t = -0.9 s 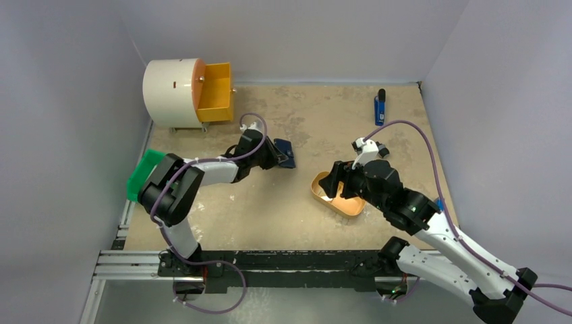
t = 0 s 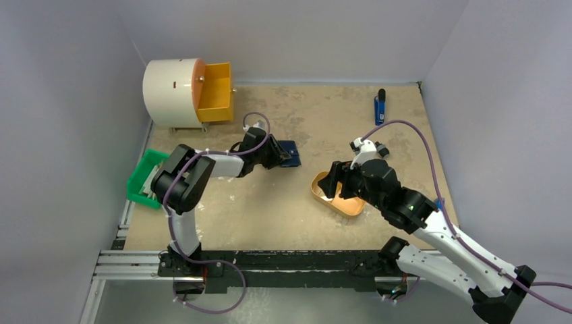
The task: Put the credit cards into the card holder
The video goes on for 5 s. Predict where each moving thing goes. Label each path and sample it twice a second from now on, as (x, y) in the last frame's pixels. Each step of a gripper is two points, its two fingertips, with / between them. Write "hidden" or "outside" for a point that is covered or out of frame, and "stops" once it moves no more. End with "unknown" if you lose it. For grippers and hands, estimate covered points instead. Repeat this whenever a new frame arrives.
robot's left gripper: (284, 161)/(289, 157) (276, 160)/(284, 156) (274, 159)/(282, 155) (273, 161)/(282, 157) (276, 161)/(283, 158) (279, 163)/(287, 160) (281, 163)/(288, 160) (283, 163)/(291, 160) (263, 152)/(276, 148) (208, 160)/(223, 155) (202, 163)/(218, 158)
robot's right gripper: (319, 182)/(338, 178) (319, 181)/(338, 178) (319, 181)/(338, 178) (319, 181)/(338, 178) (319, 181)/(338, 178) (318, 181)/(337, 178) (318, 181)/(337, 178) (319, 181)/(338, 178) (323, 179)/(342, 175) (314, 181)/(333, 178) (313, 190)/(330, 187)

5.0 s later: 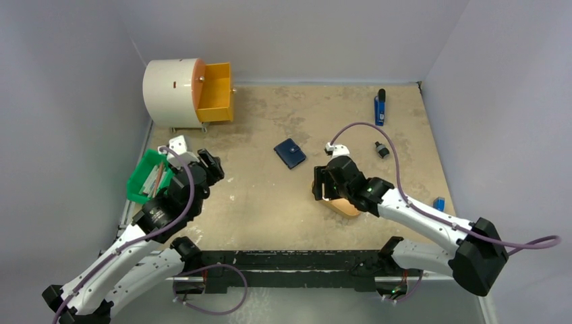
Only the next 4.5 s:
robot's left gripper: (202, 163)/(218, 158) (192, 161)/(209, 145) (204, 109)/(232, 100) (172, 86)/(201, 77) (192, 99)/(222, 92) (193, 88)/(223, 82) (187, 56)/(219, 49) (185, 57)/(216, 47) (182, 62)/(213, 52) (188, 65)/(219, 56)
robot's right gripper: (313, 189)/(331, 186) (318, 155)/(343, 157) (334, 90)/(369, 88) (379, 71)/(419, 76) (403, 101)/(437, 104) (390, 73)/(425, 79) (399, 58)/(436, 58) (380, 51)/(420, 47) (351, 74)/(389, 66) (362, 77)/(399, 75)

